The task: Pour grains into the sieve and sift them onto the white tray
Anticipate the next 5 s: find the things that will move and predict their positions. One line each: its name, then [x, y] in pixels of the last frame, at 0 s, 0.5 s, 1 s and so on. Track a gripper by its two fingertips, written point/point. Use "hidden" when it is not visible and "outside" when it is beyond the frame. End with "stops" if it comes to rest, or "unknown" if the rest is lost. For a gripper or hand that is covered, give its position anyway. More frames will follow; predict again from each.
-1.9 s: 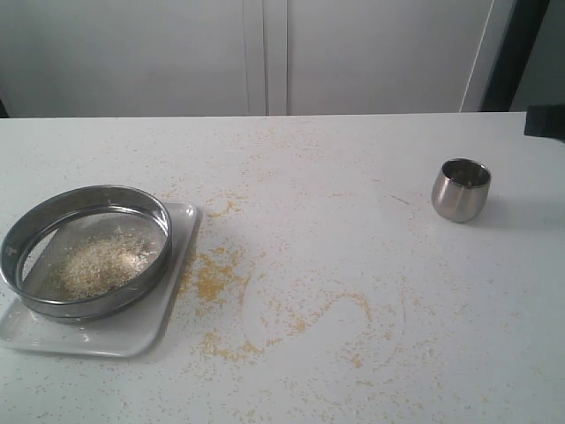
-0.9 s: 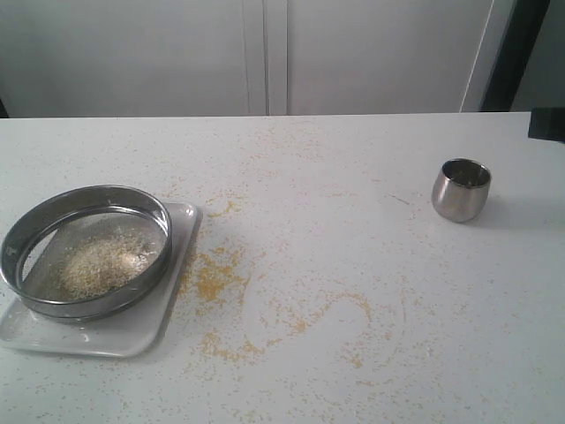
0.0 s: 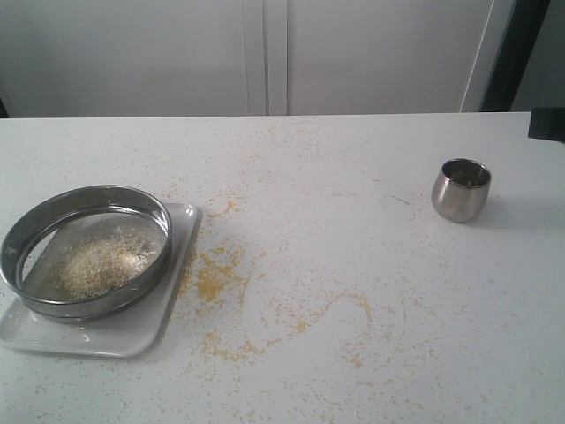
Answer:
robot's left gripper: outside outside outside outside outside [1, 146]/[4, 146] [29, 162]/[33, 161] [23, 171]/[61, 166] [38, 185]/[74, 180] [40, 190]/[76, 185] [48, 191]/[68, 188]

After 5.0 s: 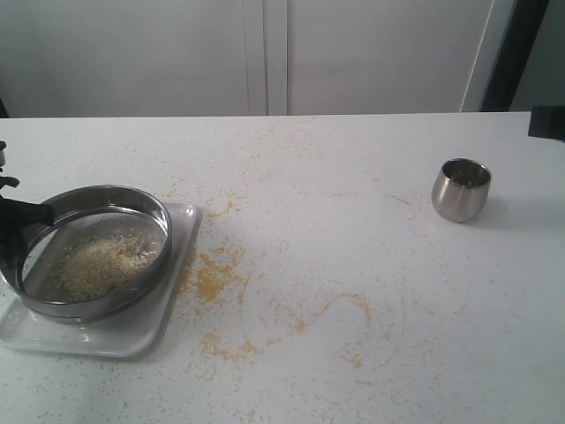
round metal sieve: [87, 253] [84, 252] [84, 234] [93, 239] [88, 233] [82, 239] [78, 244] [90, 246] [98, 233] [97, 223] [79, 229]
robot's left gripper: [48, 191]/[68, 188] [56, 192]/[64, 190] [46, 175]/[55, 173] [34, 183]/[42, 179] [47, 183]/[55, 181] [19, 186]/[28, 183] [40, 187]/[48, 185] [53, 191]/[61, 189] [65, 174]/[73, 172] [30, 172]/[38, 169] [64, 175]/[72, 173]

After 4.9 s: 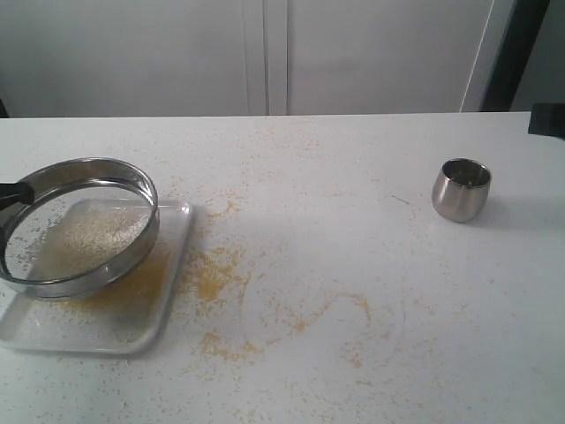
round metal sieve: [75, 229] [93, 231] [101, 235] [108, 238] [93, 237] [90, 232] [82, 229] [80, 227] [77, 227] [83, 229] [101, 233]
robot's left gripper: [38, 177]/[46, 175] [60, 177]/[69, 175] [46, 180]/[54, 177] [80, 180]/[88, 178] [53, 184]/[61, 181] [36, 186]/[44, 183] [48, 183]/[57, 181] [29, 182]/[37, 178] [64, 181]/[72, 178] [38, 180]/[47, 177] [29, 182]/[37, 179]

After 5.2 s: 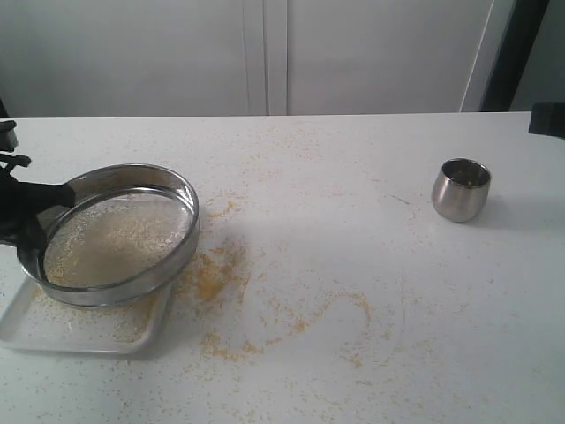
round metal sieve: [109, 235] [88, 231] [72, 226] [87, 234] [69, 235] [83, 233] [125, 231] [106, 242] [87, 244] [104, 246] [116, 242]
robot's left gripper: [67, 180]/[76, 178] [43, 180]/[51, 177] [35, 181]/[44, 178] [43, 179]/[52, 177] [31, 184]/[39, 181] [49, 188]/[57, 185] [88, 186]/[96, 184] [66, 186]/[74, 184] [53, 188]/[62, 186] [53, 188]/[62, 185] [67, 184]/[75, 182]

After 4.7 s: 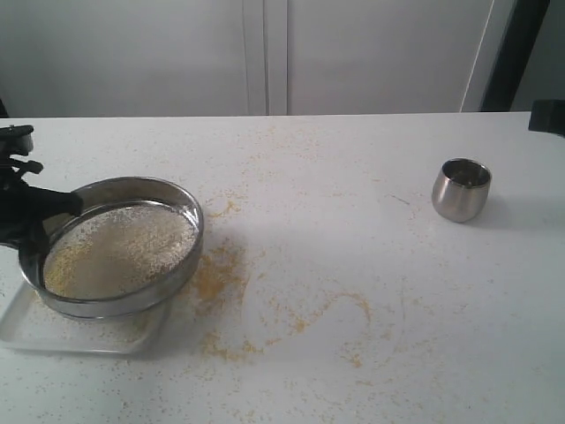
round metal sieve: [111, 247] [119, 238] [127, 229] [112, 233] [96, 238] [104, 239] [104, 240] [88, 241] [91, 244] [147, 262] [228, 292]
robot's left gripper: [75, 185]/[84, 183] [42, 180]/[51, 178] [83, 177]/[91, 174] [66, 185]/[74, 182] [42, 185]/[50, 182] [52, 186]/[61, 183] [33, 185]/[42, 182] [62, 182]/[70, 180] [56, 186]/[65, 183] [135, 186]/[143, 186] [224, 211]/[232, 211]

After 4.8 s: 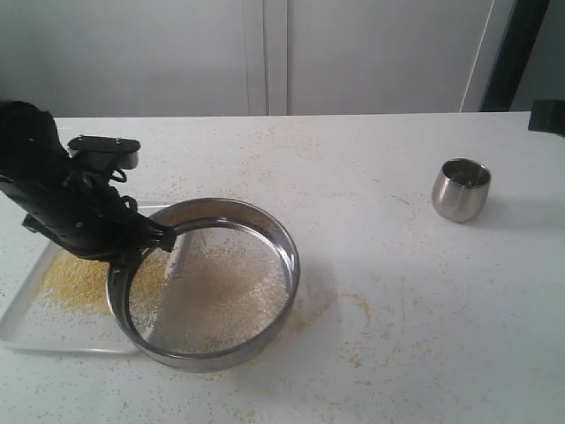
round metal sieve: [203, 284] [264, 306] [326, 328] [353, 337] stops
robot's left gripper: [190, 198]/[198, 199] [287, 221]/[296, 222] [340, 249]/[348, 251] [343, 249]/[352, 251] [324, 247]/[372, 254] [323, 214]/[343, 216] [230, 173]/[233, 173] [127, 170]/[130, 169] [55, 209]/[59, 209] [43, 231]/[47, 231] outside

